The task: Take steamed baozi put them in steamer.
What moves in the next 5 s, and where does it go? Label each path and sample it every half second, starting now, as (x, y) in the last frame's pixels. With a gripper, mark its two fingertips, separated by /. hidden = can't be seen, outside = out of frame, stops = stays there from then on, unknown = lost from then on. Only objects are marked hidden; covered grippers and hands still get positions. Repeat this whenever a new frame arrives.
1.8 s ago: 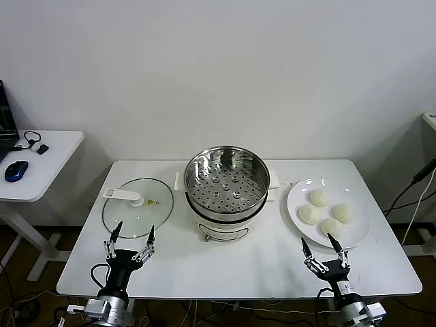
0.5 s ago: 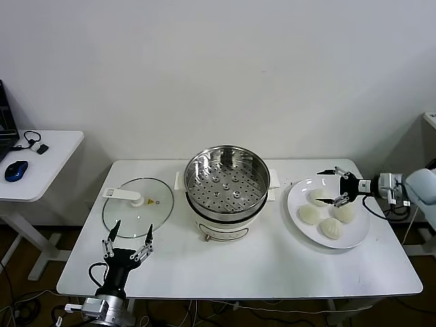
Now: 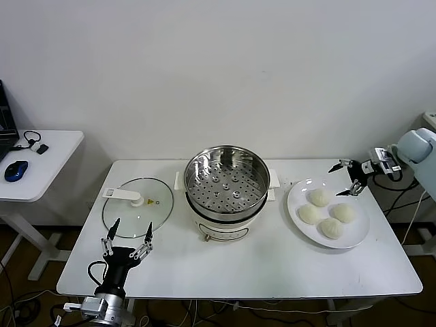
white baozi: (320, 198) (320, 198) (320, 198) (320, 198) (320, 198) (320, 198) (318, 193) (310, 175) (292, 149) (259, 143) (243, 150)
robot's right gripper: (331, 174)/(338, 197) (331, 179)/(339, 200) (320, 185)/(327, 205) (318, 189)/(324, 208) (318, 188)/(323, 208) (318, 191)/(322, 206) (317, 186)/(323, 201) (306, 166)/(315, 182) (284, 139)/(296, 154) (248, 137)/(263, 150) (226, 148)/(242, 157)

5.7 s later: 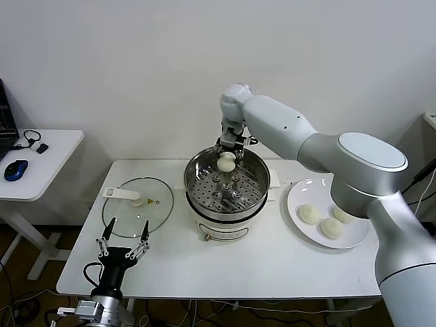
white baozi: (309, 214) (309, 214) (309, 214) (309, 214) (309, 214) (309, 214) (309, 214) (309, 214) (309, 214) (309, 214) (304, 199)
robot's left gripper: (115, 215)/(148, 217) (115, 215)/(148, 218) (114, 215)/(147, 218) (115, 217)/(147, 219) (118, 216)/(150, 218) (117, 219)/(149, 221) (117, 222)/(149, 223) stops
robot's right gripper: (219, 161)/(236, 166) (217, 165)/(238, 170) (219, 160)/(242, 166) (229, 138)/(251, 152) (287, 136)/(301, 156) (309, 169)/(320, 189) (310, 196)/(319, 216) (307, 202)/(316, 222) (304, 205)/(313, 225) stops

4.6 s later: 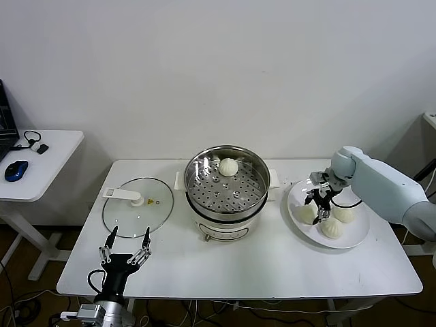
white baozi: (309, 214) (302, 196) (295, 178) (288, 159) (250, 151) (219, 165) (208, 177) (208, 181) (208, 185) stops
robot's right gripper: (305, 208)/(313, 226) (306, 206)/(313, 223) (303, 182)/(310, 199) (282, 151)/(289, 169) (242, 144)/(250, 161) (214, 162)/(221, 178) (204, 172)/(211, 188) (204, 176)/(211, 192) (205, 173)/(214, 192) (221, 153)/(231, 173) (273, 144)/(285, 165)

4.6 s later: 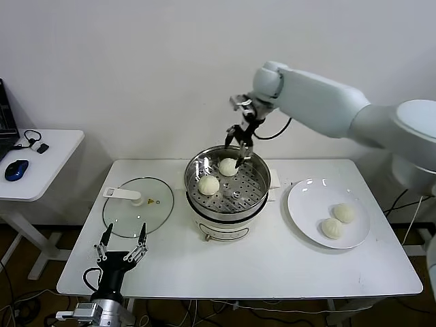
white baozi: (332, 228) (332, 228) (332, 228) (332, 228) (332, 228) (332, 228) (332, 228) (332, 228) (329, 219) (310, 192) (280, 161)
robot's right gripper: (229, 147)/(239, 167) (285, 149)/(297, 170) (320, 186)/(334, 208) (328, 206)/(342, 227) (329, 215)/(342, 236) (325, 217)/(337, 238) (325, 220)/(337, 241) (326, 223)/(336, 239) (325, 218)/(336, 234) (305, 184)/(319, 198) (269, 157)/(289, 167)

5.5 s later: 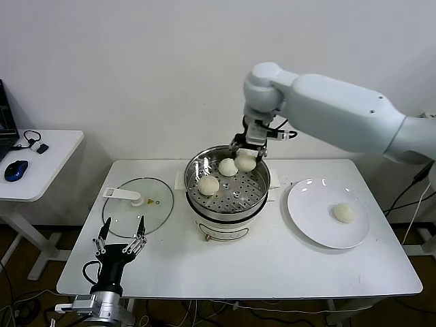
white baozi: (245, 162) (239, 177) (234, 193) (231, 201) stops
robot's left gripper: (111, 214)/(143, 213) (109, 214)/(141, 213) (109, 215)/(142, 214) (109, 215)/(142, 214) (110, 214)/(142, 213) (115, 211)/(147, 210) (119, 210)/(151, 210) (119, 211)/(151, 211) (121, 211)/(153, 211) stops
robot's right gripper: (233, 163)/(255, 167) (218, 188)/(239, 189) (218, 200)/(239, 201) (219, 204)/(243, 204) (218, 193)/(245, 195) (240, 165)/(264, 178) (298, 153)/(311, 174) (333, 173)/(344, 194) (341, 195)/(351, 216) (341, 204)/(350, 225) (340, 205)/(349, 226)

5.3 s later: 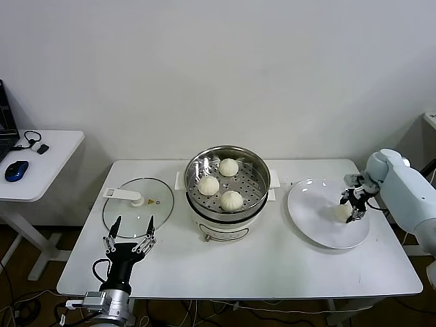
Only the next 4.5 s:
white baozi: (344, 213) (343, 209) (328, 185) (300, 157) (267, 158) (248, 170) (248, 180) stops
robot's right gripper: (340, 208)/(347, 225) (340, 206)/(345, 220) (327, 184)/(332, 199) (300, 155)/(305, 170) (266, 152)/(271, 166) (245, 167)/(250, 181) (245, 176)/(251, 190) (246, 177)/(252, 191) (243, 170)/(251, 189) (240, 160)/(247, 180)

